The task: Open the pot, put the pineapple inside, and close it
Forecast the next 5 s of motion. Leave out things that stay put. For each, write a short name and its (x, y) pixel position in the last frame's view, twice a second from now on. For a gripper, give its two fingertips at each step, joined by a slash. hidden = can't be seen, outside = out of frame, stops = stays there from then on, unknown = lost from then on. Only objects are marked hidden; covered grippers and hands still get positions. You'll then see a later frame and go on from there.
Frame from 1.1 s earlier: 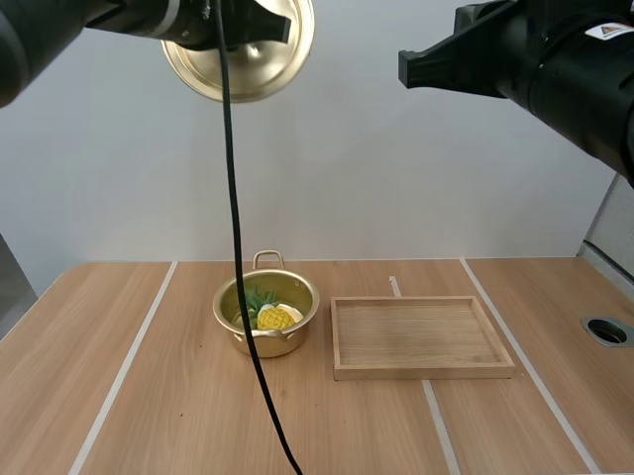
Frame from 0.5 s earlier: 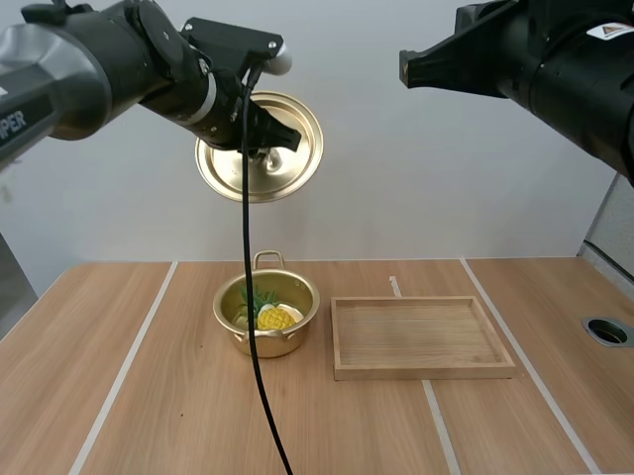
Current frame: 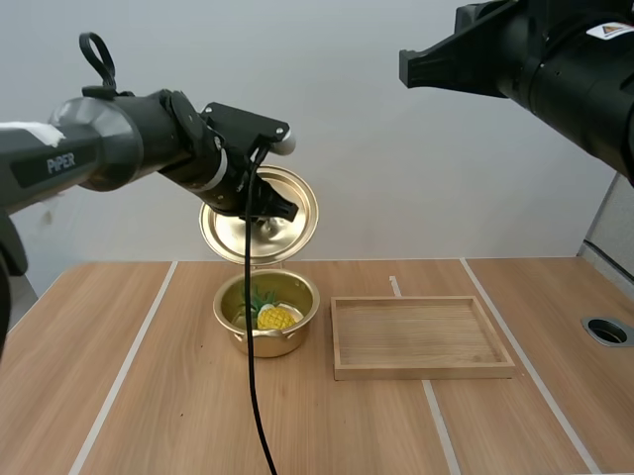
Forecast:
gold pot lid with black knob: (259, 215) (259, 258) (263, 286) (264, 293) stops
left gripper: (250, 208)/(266, 213) (250, 252)/(266, 257) (256, 282)/(270, 287) (257, 289)/(272, 293) (251, 291)/(279, 299) (242, 289)/(285, 303) (240, 264)/(284, 277) (219, 188)/(269, 201) (160, 102)/(232, 112) (75, 83)/(167, 89) (0, 139)/(105, 140)
right gripper: (466, 46)/(547, 27) (445, 66)/(524, 47) (445, 68)/(524, 48) (445, 68)/(524, 48) (445, 68)/(524, 48) (443, 71)/(522, 52) (443, 77)/(522, 58) (450, 71)/(530, 54) (460, 60)/(543, 46) (475, 74)/(566, 66) (482, 130)/(580, 130)

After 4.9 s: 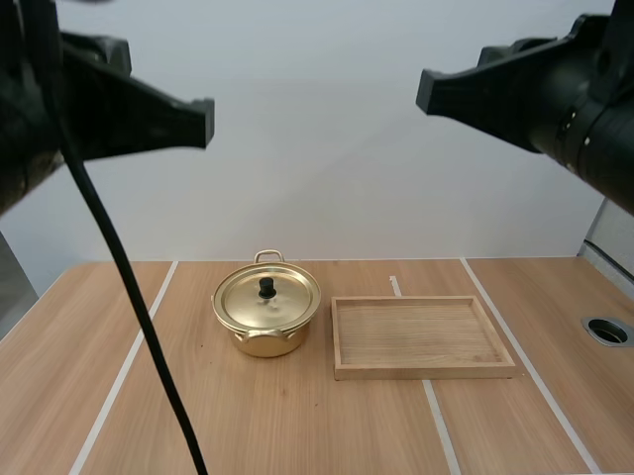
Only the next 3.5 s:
left gripper: (0, 99)/(104, 102) (10, 248)/(116, 246) (44, 300)/(144, 297) (90, 317)/(179, 313) (113, 332)/(196, 328) (125, 343)/(204, 342) (128, 349)/(206, 349) (129, 352)/(206, 351)
right gripper: (490, 98)/(589, 95) (459, 227)/(552, 231) (452, 289)/(539, 288) (458, 318)/(540, 312) (446, 357)/(523, 336) (438, 369)/(514, 343) (436, 367)/(513, 343) (436, 364)/(513, 343)

